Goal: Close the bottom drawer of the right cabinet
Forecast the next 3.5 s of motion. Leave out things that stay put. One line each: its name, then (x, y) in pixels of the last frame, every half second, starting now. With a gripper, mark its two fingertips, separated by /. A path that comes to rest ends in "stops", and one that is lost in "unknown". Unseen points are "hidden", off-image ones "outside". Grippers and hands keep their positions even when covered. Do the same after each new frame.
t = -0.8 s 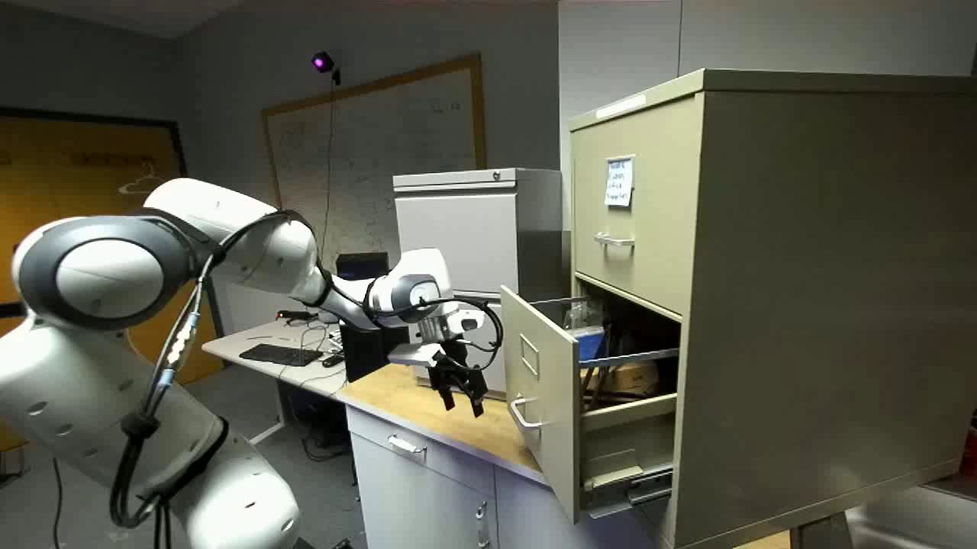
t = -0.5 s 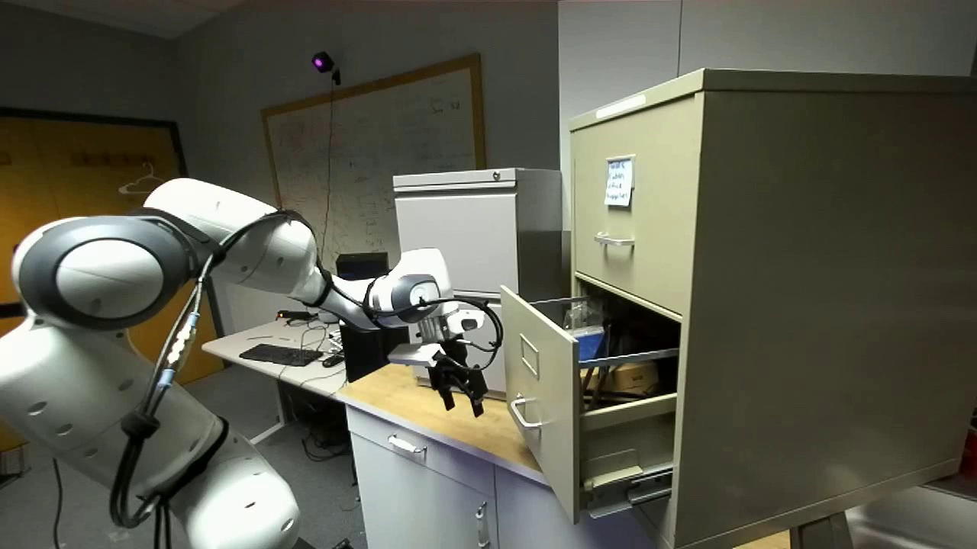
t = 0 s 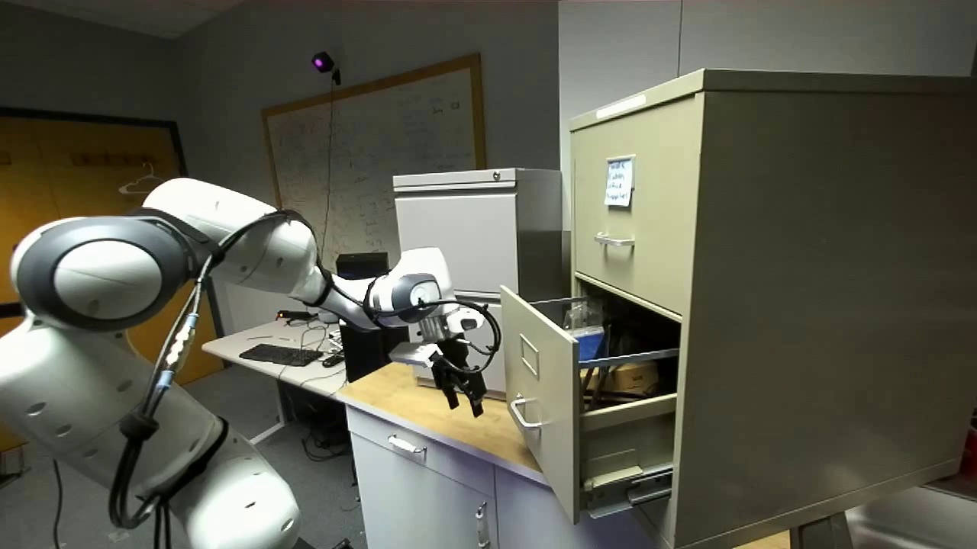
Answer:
olive metal file drawer: (577, 400) (577, 400) (583, 398) (590, 396) (598, 394) (607, 390) (617, 387) (623, 384)
gripper: (480, 417)/(457, 410) (484, 391)/(478, 386) (506, 367)/(506, 367) (517, 364)/(517, 364) (541, 357)/(541, 356) (567, 335)/(567, 335) (579, 324)/(579, 323) (580, 323)/(580, 323)

